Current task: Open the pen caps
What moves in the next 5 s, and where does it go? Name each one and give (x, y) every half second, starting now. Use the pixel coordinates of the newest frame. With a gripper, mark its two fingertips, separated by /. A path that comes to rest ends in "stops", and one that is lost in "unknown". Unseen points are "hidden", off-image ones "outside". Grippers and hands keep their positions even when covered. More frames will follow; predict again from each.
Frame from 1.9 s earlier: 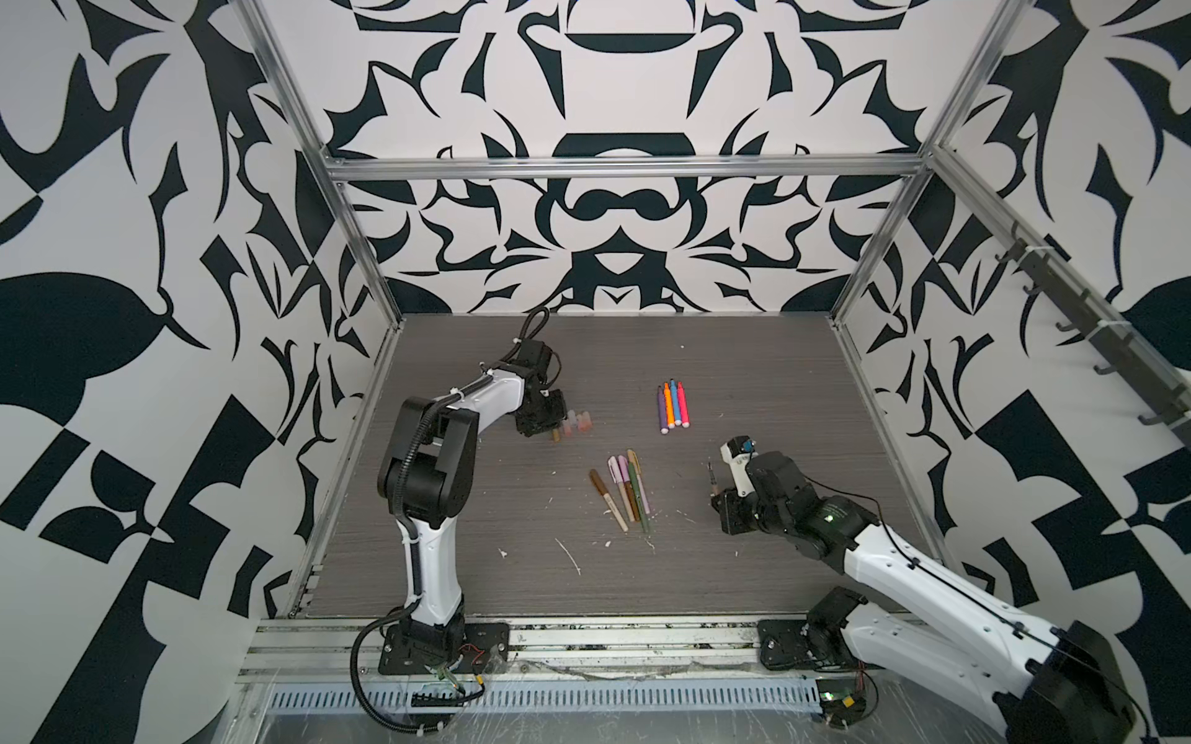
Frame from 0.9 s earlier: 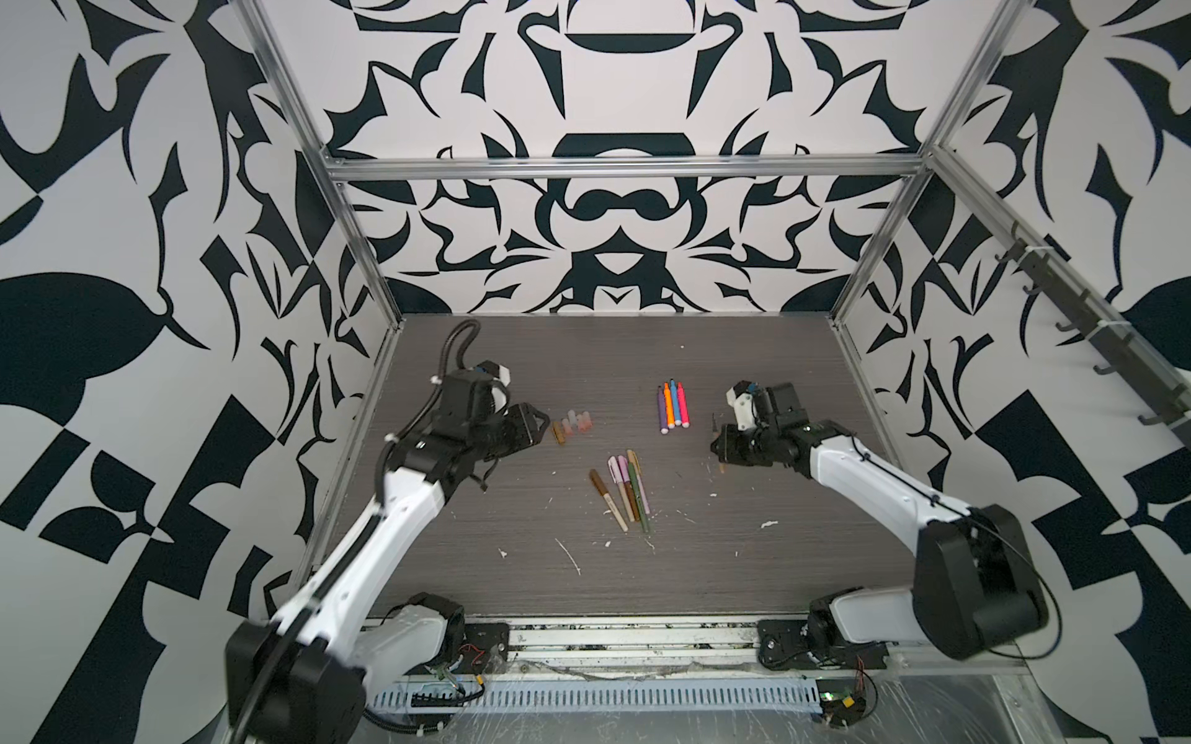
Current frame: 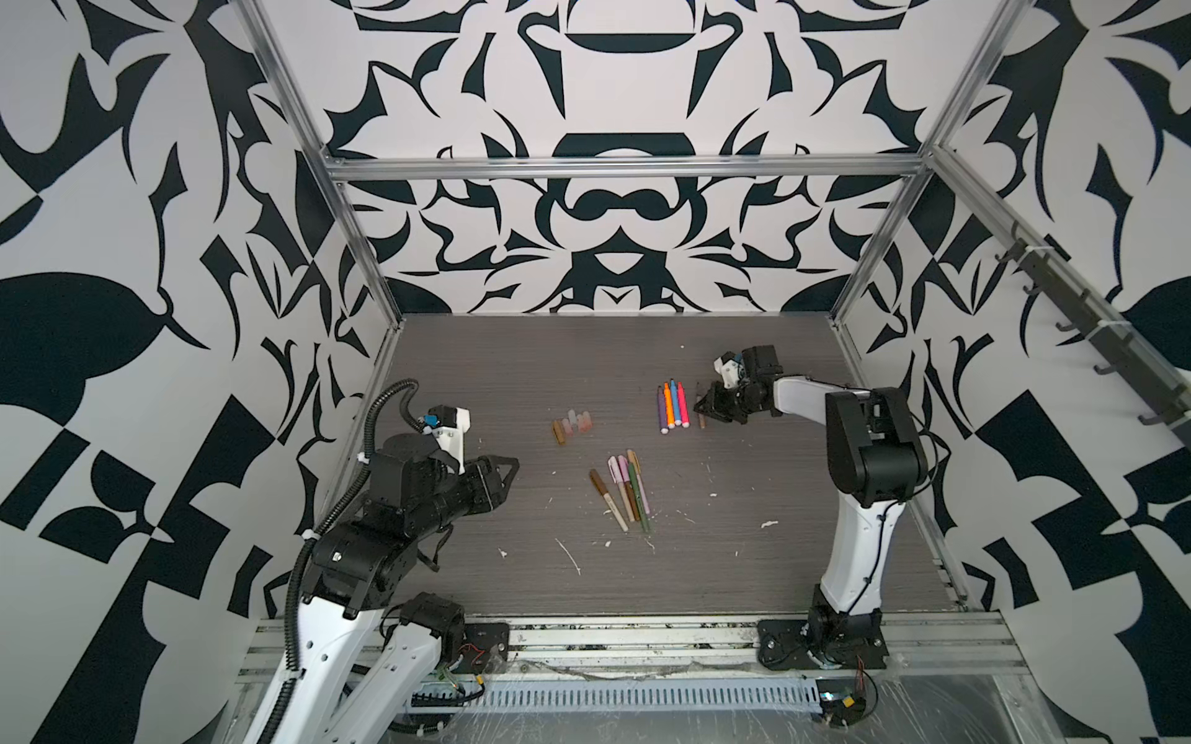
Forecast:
robot's left gripper: (499, 467)/(518, 463) (498, 467)/(517, 463) (499, 464)/(518, 460) (512, 455)/(529, 451) (512, 452)/(529, 449) (510, 454)/(528, 452) (510, 454)/(528, 452) (505, 453)/(524, 451) (505, 452)/(526, 449) (548, 455)/(565, 447) (603, 461)/(620, 454)
robot's right gripper: (694, 409)/(696, 410) (687, 404)/(698, 409) (694, 406)/(706, 412) (662, 495)/(677, 494) (665, 521)/(681, 517) (639, 525)/(650, 521) (642, 526)/(650, 523) (644, 524)/(647, 523) (646, 499)/(649, 498) (655, 505)/(658, 504) (644, 517)/(647, 516)

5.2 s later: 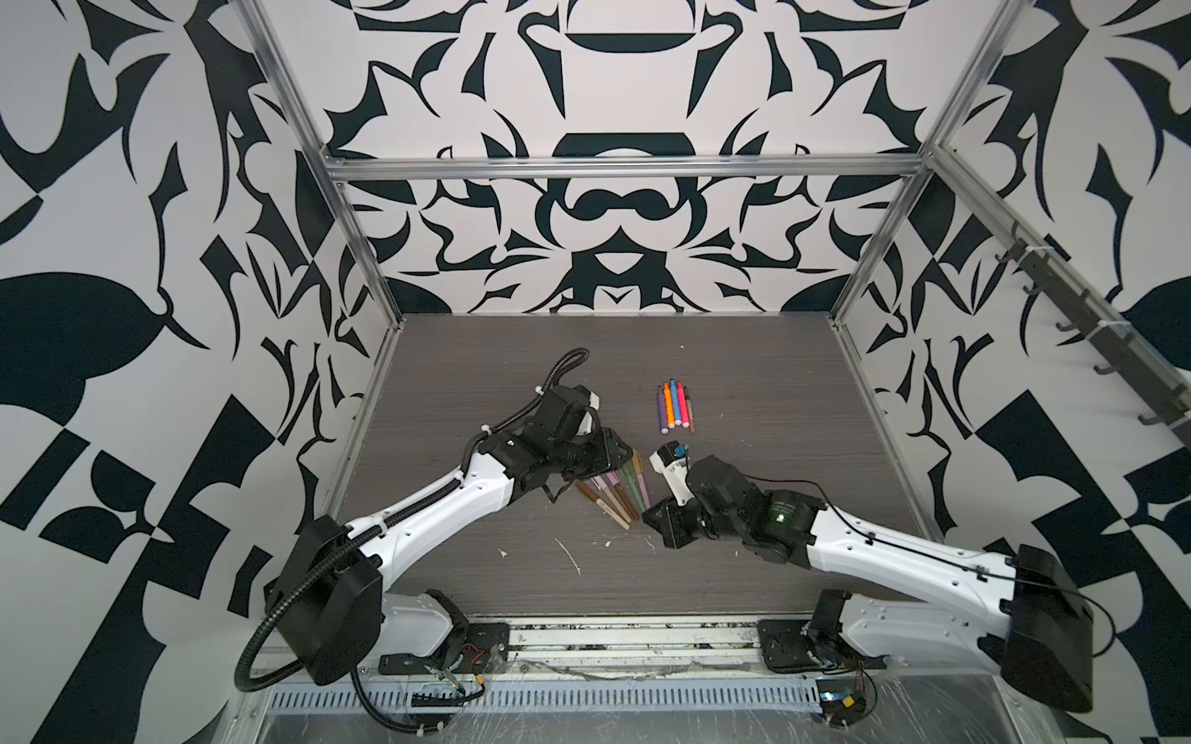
green pen: (636, 498) (636, 498) (635, 497) (631, 494) (629, 492) (629, 493) (650, 525) (668, 533) (679, 515) (689, 513) (718, 452)
green pen cap: (625, 471) (625, 471) (623, 469) (623, 467) (621, 465) (620, 465) hidden hidden (549, 433) stops
robot's left gripper: (615, 459)/(632, 453) (618, 458)/(629, 455) (618, 459)/(630, 455) (624, 458)/(628, 456) (623, 458)/(627, 457) (622, 459)/(626, 457) (599, 409)/(603, 407) (558, 419)/(562, 417) (546, 434)/(550, 432) (549, 429)/(555, 426) (548, 429)/(557, 425)
robot's right gripper: (643, 518)/(646, 517) (643, 518)/(646, 517) (640, 517)/(642, 516) (634, 511)/(646, 508) (626, 497)/(638, 495) (624, 501)/(628, 500) (636, 531)/(639, 531) (670, 536)/(673, 536) (678, 536)/(682, 536) (687, 533)/(690, 533) (714, 467)/(717, 468)

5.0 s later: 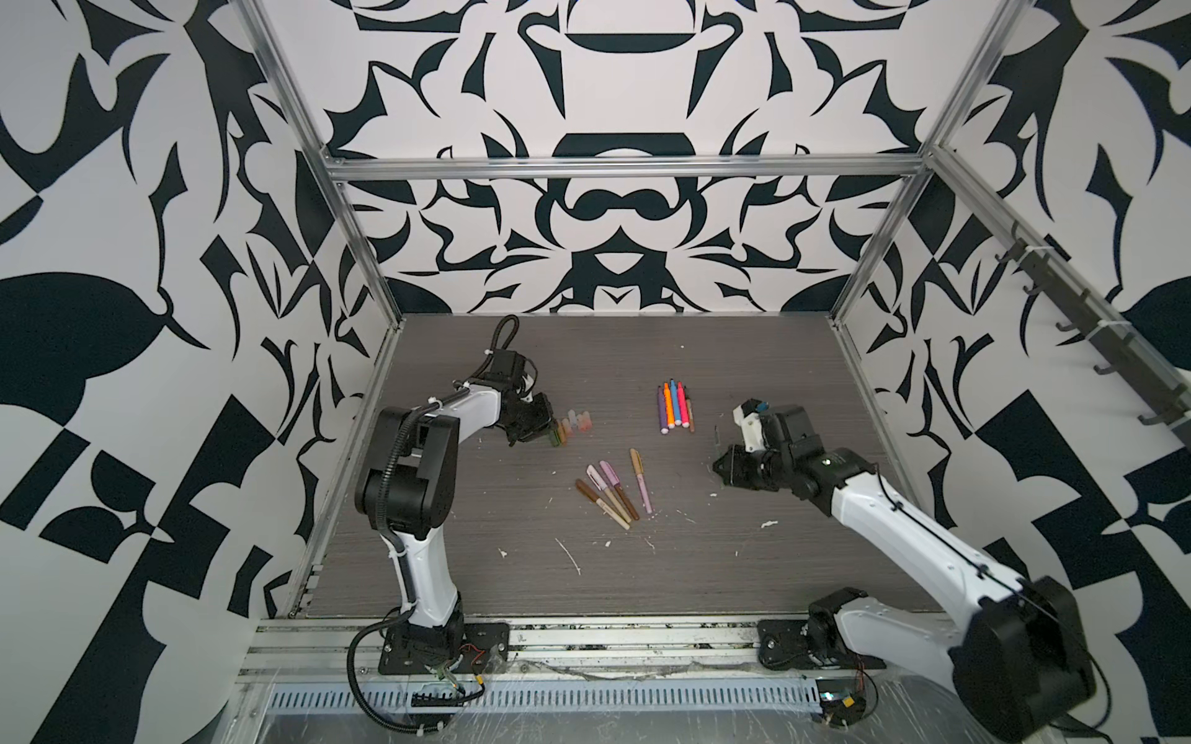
green pen: (718, 452) (713, 420) (704, 411) (698, 410) stops
tan pen cap: (635, 461) (635, 461) (635, 461) (635, 461) (635, 461) (634, 461) (630, 460) (616, 455) (607, 470) (611, 466) (614, 462)
robot's left gripper: (548, 429)/(557, 425) (538, 411)/(549, 406) (505, 449)/(519, 443) (487, 455)/(504, 450) (483, 458)/(501, 453) (484, 456)/(501, 451) (484, 456)/(502, 450) (526, 462)/(541, 454) (602, 463)/(618, 457) (605, 466)/(619, 461) (618, 457)/(624, 455)
robot's right gripper: (714, 467)/(718, 468) (711, 423)/(714, 424) (696, 412)/(704, 417) (693, 410)/(704, 416) (655, 484)/(667, 482) (646, 504)/(657, 500) (649, 502)/(653, 500) (631, 498)/(634, 496) (629, 511)/(631, 510) stops

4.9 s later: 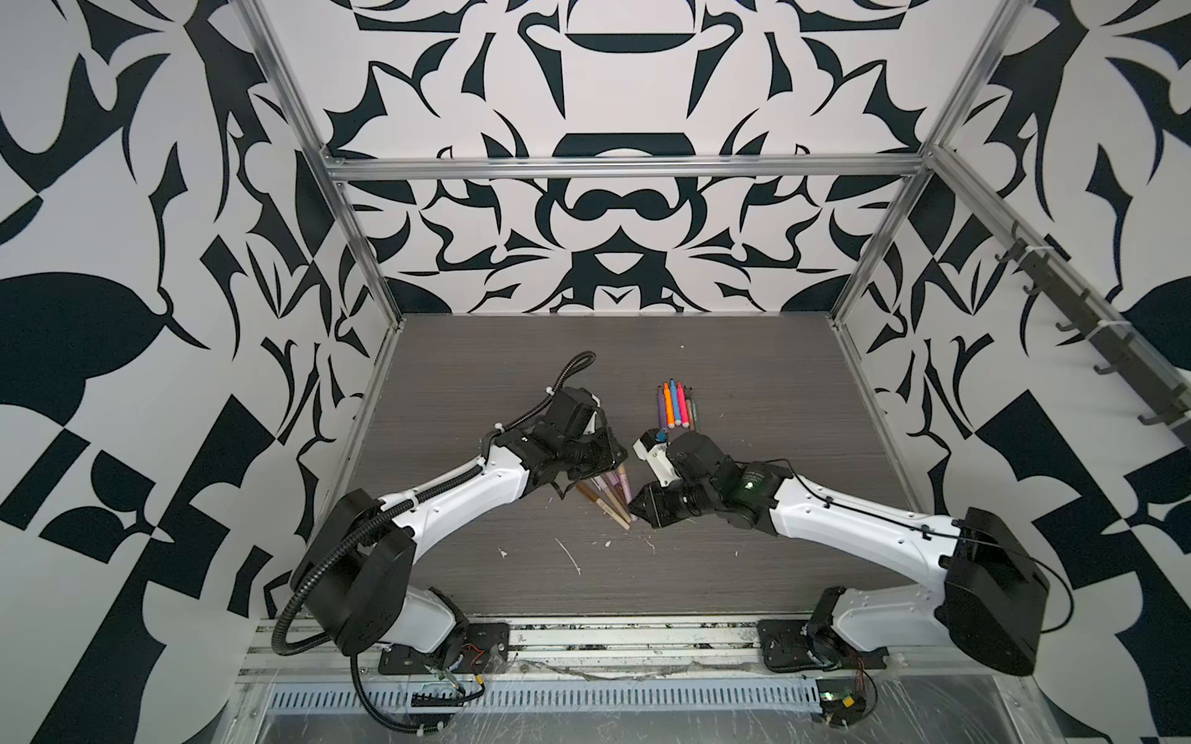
pink pen: (622, 489) (622, 491) (620, 491) (614, 487) (632, 520) (646, 532) (652, 532) (652, 528) stops
tan pen cap: (614, 461) (614, 464) (612, 465) (602, 461) (571, 443) (551, 445) (539, 458) (540, 456) (543, 448) stops
robot's left gripper: (619, 456)/(625, 454) (618, 459)/(623, 457) (617, 462)/(622, 460) (605, 457)/(610, 454) (564, 433)/(568, 429) (553, 438)/(557, 434) (536, 455)/(541, 452) (540, 452)/(545, 450) (543, 435)/(550, 432) stops
robot's right gripper: (629, 508)/(635, 506) (628, 506)/(639, 503) (623, 506)/(628, 505) (620, 502)/(622, 501) (636, 532)/(639, 532) (649, 540)/(652, 540) (652, 537)/(655, 537) (651, 532)/(655, 532) stops

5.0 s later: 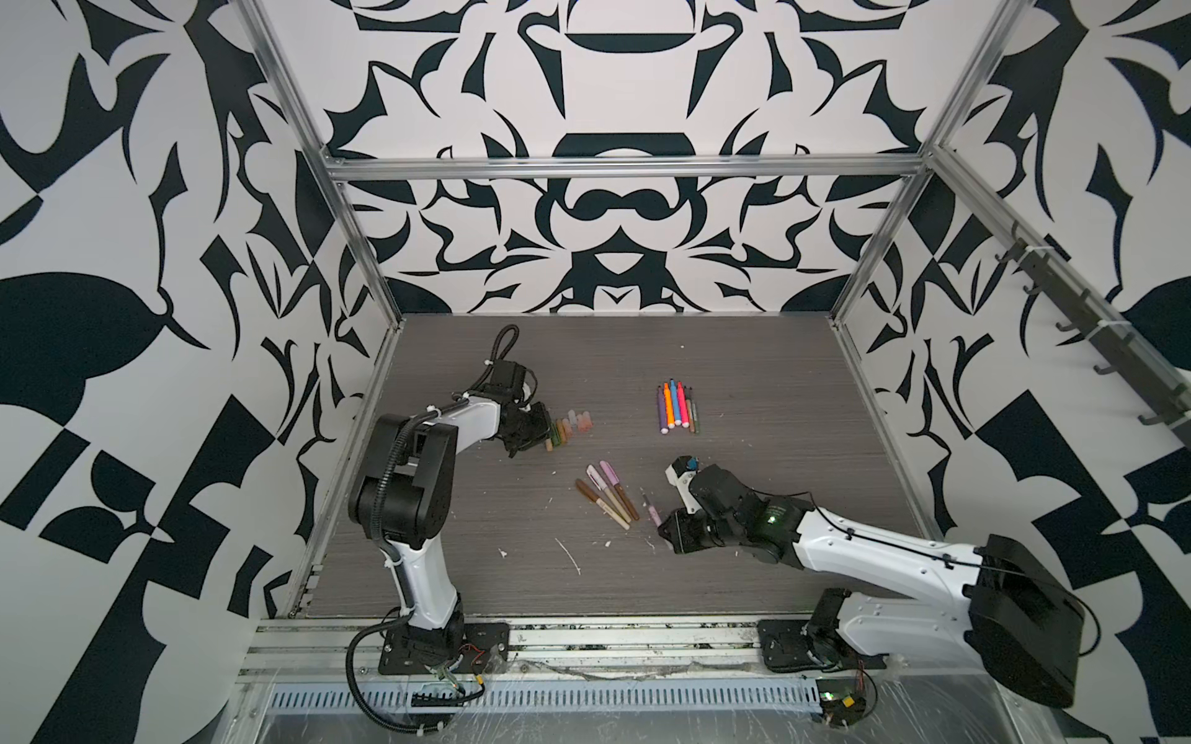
pink pen: (659, 525) (661, 525) (696, 450) (713, 422) (708, 415) stops
robot's left gripper: (544, 437)/(553, 432) (546, 437)/(555, 432) (544, 410)/(554, 403) (504, 429)/(520, 423) (491, 448)/(510, 442) (492, 448)/(510, 442) (495, 450)/(514, 443) (530, 469)/(543, 459) (537, 446)/(549, 436) (541, 435)/(552, 424) (542, 434)/(552, 423)
robot's right gripper: (660, 532)/(663, 531) (661, 530)/(664, 529) (694, 456)/(697, 457) (719, 426)/(721, 428) (706, 424)/(708, 425) (698, 417)/(706, 421) (710, 414)/(723, 421) (724, 492)/(736, 497) stops

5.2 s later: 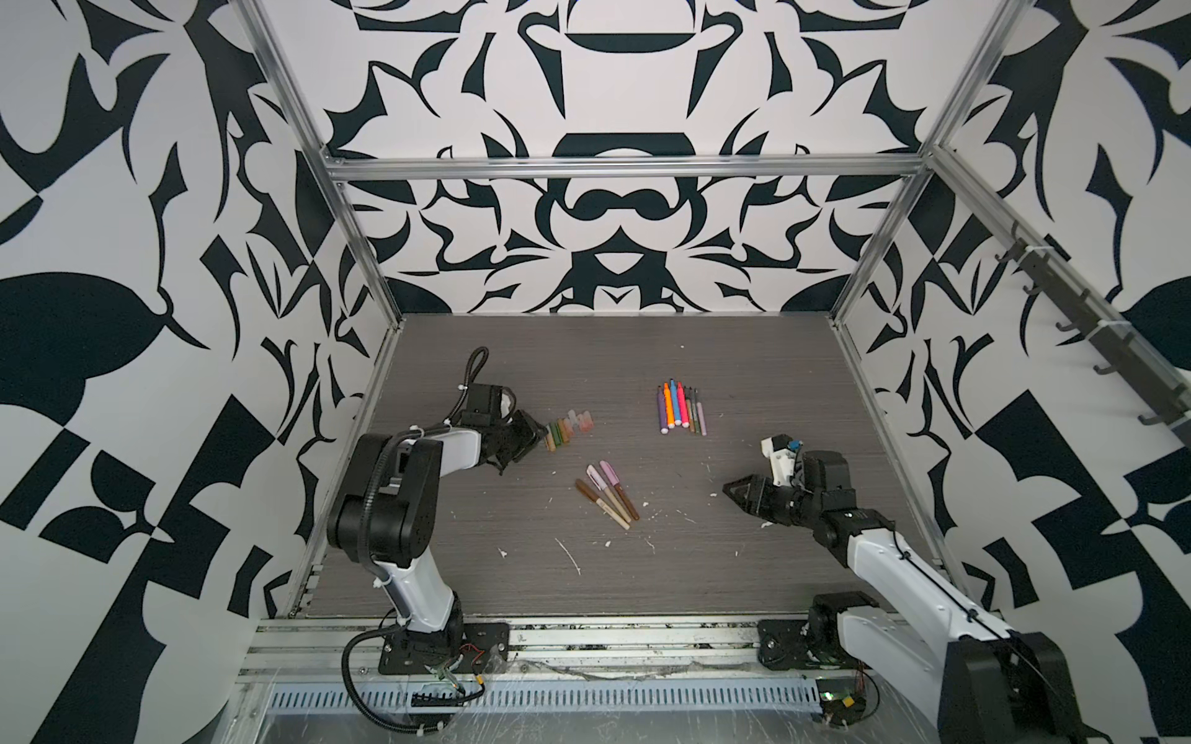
robot's left gripper: (536, 442)/(547, 431) (508, 422)/(525, 414) (493, 445)/(513, 438) (489, 444)/(509, 437) (488, 444)/(509, 437) (493, 444)/(513, 436) (556, 458)/(570, 445) (582, 455)/(595, 443) (593, 456)/(601, 448) stops
robot's right gripper: (723, 488)/(735, 493) (714, 500)/(726, 504) (623, 516)/(636, 512) (606, 527)/(619, 519) (603, 533)/(612, 526) (599, 534)/(602, 532) (612, 513)/(616, 511) (613, 507)/(617, 506) stops

